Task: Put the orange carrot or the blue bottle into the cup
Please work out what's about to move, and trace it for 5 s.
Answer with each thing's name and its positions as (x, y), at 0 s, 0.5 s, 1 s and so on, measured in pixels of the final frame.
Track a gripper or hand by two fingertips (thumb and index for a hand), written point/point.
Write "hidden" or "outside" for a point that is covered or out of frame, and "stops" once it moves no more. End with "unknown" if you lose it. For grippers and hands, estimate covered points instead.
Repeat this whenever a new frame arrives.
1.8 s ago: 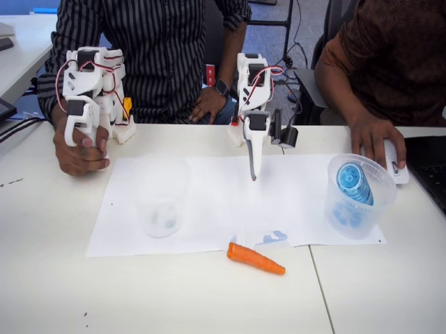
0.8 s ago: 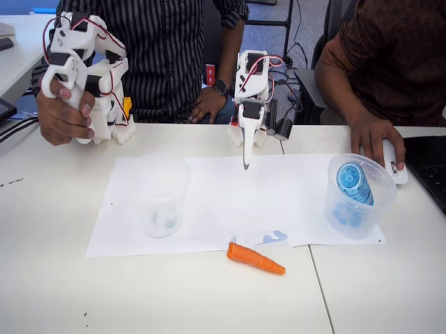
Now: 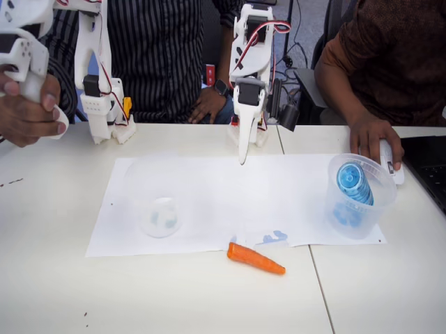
orange carrot: (255, 259) (255, 259) (255, 259) (255, 259) (255, 259) (255, 259) (255, 259) (255, 259) (255, 259) (255, 257) (258, 234)
robot gripper: (242, 163)/(242, 165) (239, 202)/(245, 193) (238, 237)/(245, 217) (237, 247)/(244, 228) (237, 257)/(243, 238) (236, 267)/(242, 249) (235, 272)/(241, 251) (235, 275)/(241, 253) (237, 269)/(241, 253) (238, 262)/(241, 251) (239, 239)/(244, 228)
hand on the left: (49, 107)/(15, 89) (45, 128)/(4, 125) (44, 164)/(2, 174) (45, 175)/(5, 189) (47, 187)/(7, 204) (48, 199)/(10, 219) (43, 201)/(5, 219) (43, 204)/(13, 217) (40, 201)/(24, 207) (33, 175)/(20, 179) (26, 110)/(12, 107)

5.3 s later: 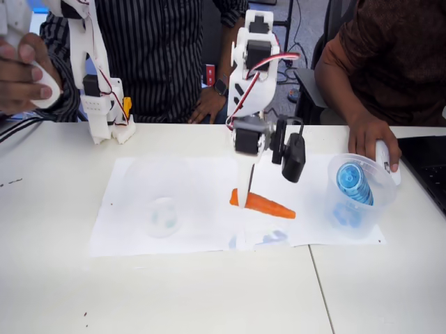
orange carrot: (261, 204) (219, 155) (181, 121) (164, 145) (158, 157) (157, 177) (155, 197) (155, 205) stops
robot gripper: (242, 208)/(247, 198) (199, 154)/(210, 149) (162, 115)/(177, 115) (148, 137)/(161, 137) (141, 149)/(155, 149) (138, 149)/(154, 149) (136, 150)/(154, 150) (144, 150)/(154, 150) (169, 141)/(175, 143) (206, 129)/(211, 130) (244, 118)/(247, 118)
hand on the left: (27, 59)/(12, 53) outside outside outside outside outside outside outside (7, 38)/(17, 57) (29, 42)/(28, 49) (66, 48)/(47, 35)

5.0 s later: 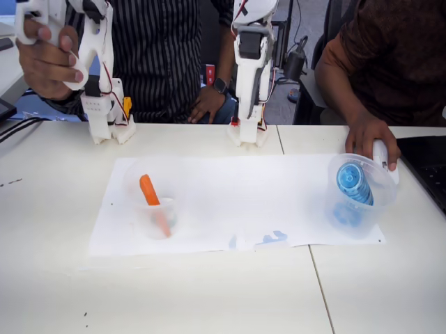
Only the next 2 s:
robot gripper: (244, 118)/(247, 118) (245, 146)/(246, 148) (248, 166)/(248, 169) (253, 175)/(253, 179) (257, 176)/(256, 180)
hand on the left: (66, 48)/(47, 35) (77, 93)/(63, 82) (88, 122)/(78, 115) (101, 137)/(90, 135) (109, 143)/(95, 146)
middle hand with wristwatch: (194, 103)/(189, 120) (193, 103)/(188, 120) (192, 103)/(188, 120) (188, 102)/(187, 119) (183, 99)/(185, 118)

